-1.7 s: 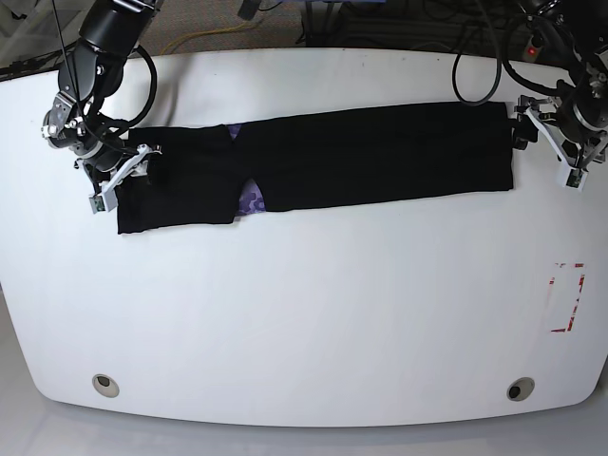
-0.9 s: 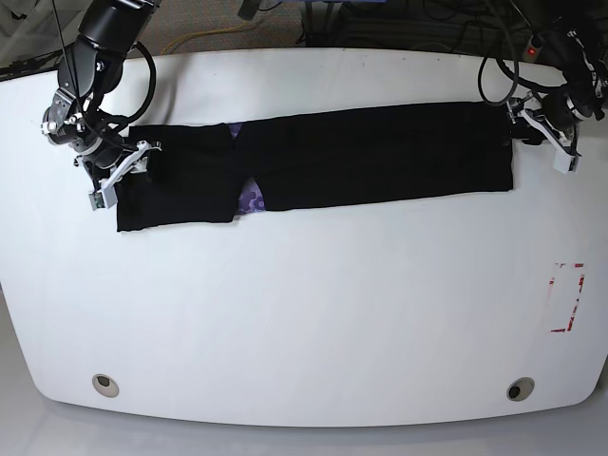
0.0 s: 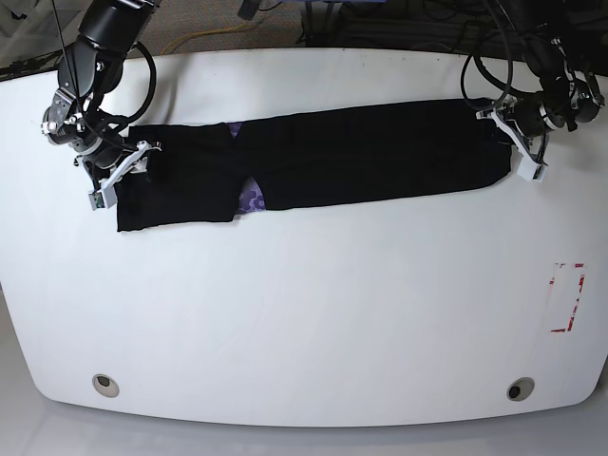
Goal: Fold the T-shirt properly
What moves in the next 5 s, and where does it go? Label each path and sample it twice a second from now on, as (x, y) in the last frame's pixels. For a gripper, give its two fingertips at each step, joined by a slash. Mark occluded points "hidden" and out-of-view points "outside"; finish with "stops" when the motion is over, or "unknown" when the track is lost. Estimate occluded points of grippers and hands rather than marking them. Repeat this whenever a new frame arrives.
black T-shirt with print: (310, 162) (295, 169) (280, 174) (264, 174) (264, 174) (265, 173) (266, 172) (265, 172) (261, 171) (246, 179) (252, 196)
robot's left gripper: (480, 151)/(475, 151) (461, 196)/(458, 194) (371, 197)/(368, 193) (330, 192)/(324, 184) (271, 189)/(259, 155) (364, 221)/(349, 197) (374, 169)/(373, 168) (410, 184)/(408, 183) (399, 175)/(398, 174) (391, 184)/(389, 183) (362, 193)/(361, 192)
robot's right gripper: (156, 178)/(132, 180) (158, 178)/(133, 179) (160, 178)/(136, 179) (160, 177)/(136, 178) (165, 179)/(141, 180) (168, 179)/(143, 180) (148, 202)/(109, 204) (127, 189)/(97, 178) (157, 196)/(130, 185) (149, 193)/(146, 192) (167, 216)/(163, 217)

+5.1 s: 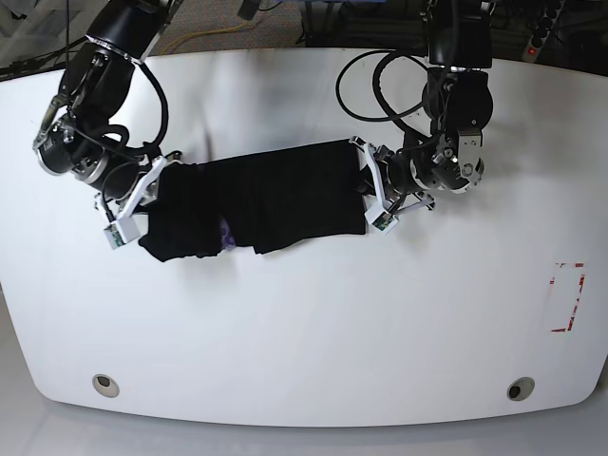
black T-shirt with print: (257, 199) (287, 198) (292, 199) (295, 198) (295, 198) (296, 198) (296, 198) (296, 198) (295, 197) (325, 201) (349, 204)
robot's left gripper: (358, 192)/(357, 191) (357, 189)/(356, 188) (356, 186)/(354, 185) (356, 187)/(354, 186) (366, 203)/(364, 202) (421, 193)/(420, 192) (431, 207)/(430, 206) (338, 197)/(337, 195) (336, 177)/(335, 176) (363, 217)/(362, 216) (380, 230)/(379, 228)
robot's right gripper: (183, 215)/(179, 216) (273, 226)/(270, 227) (288, 226)/(283, 228) (332, 222)/(301, 236) (317, 213)/(285, 232) (339, 153)/(310, 175) (348, 159)/(319, 184) (245, 249)/(230, 250) (243, 253)/(229, 255) (241, 214)/(226, 220) (253, 229)/(238, 237)

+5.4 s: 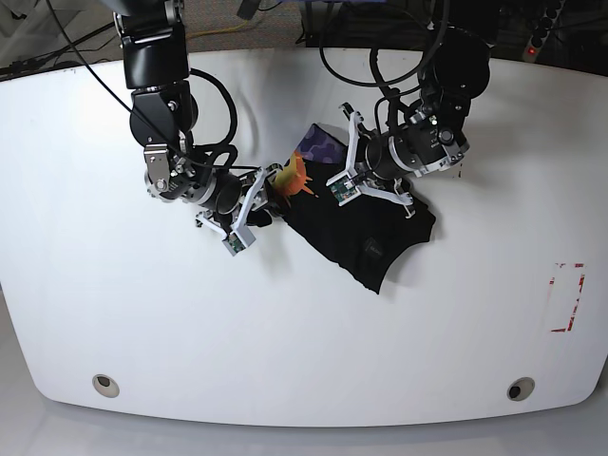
black T-shirt with print: (351, 205) (354, 203) (359, 200) (365, 200) (364, 200) (359, 202) (365, 204) (389, 204) (465, 193) (582, 174) (606, 171)
robot's left gripper: (340, 185)/(339, 184) (398, 189)/(397, 187) (437, 220)/(436, 218) (410, 187)/(409, 186) (402, 168)/(401, 166) (395, 180)/(393, 179) (390, 244)/(356, 228) (371, 220)/(333, 210) (479, 197)/(443, 189) outside/(580, 173) outside/(583, 216)
robot's right gripper: (281, 218)/(268, 225) (293, 183)/(280, 191) (344, 158)/(332, 170) (313, 222)/(300, 234) (328, 254)/(315, 262) (304, 264)/(291, 270) (273, 281)/(260, 288) (243, 264)/(229, 270) (242, 261)/(228, 267) (244, 243)/(229, 251) (242, 240)/(226, 249)

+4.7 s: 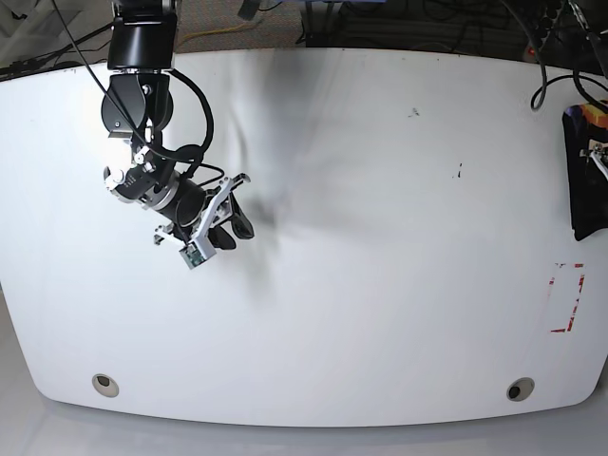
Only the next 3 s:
robot's left gripper: outside/(591, 176) (574, 241)/(538, 230) (476, 197)/(434, 191) (437, 94)/(399, 86) (433, 2)/outside outside outside
robot's right gripper: (247, 239)/(232, 248) (231, 253)/(215, 262) (185, 202)/(169, 208) (171, 112)/(156, 115) (173, 15)/(159, 18) outside (211, 8)/(199, 8)

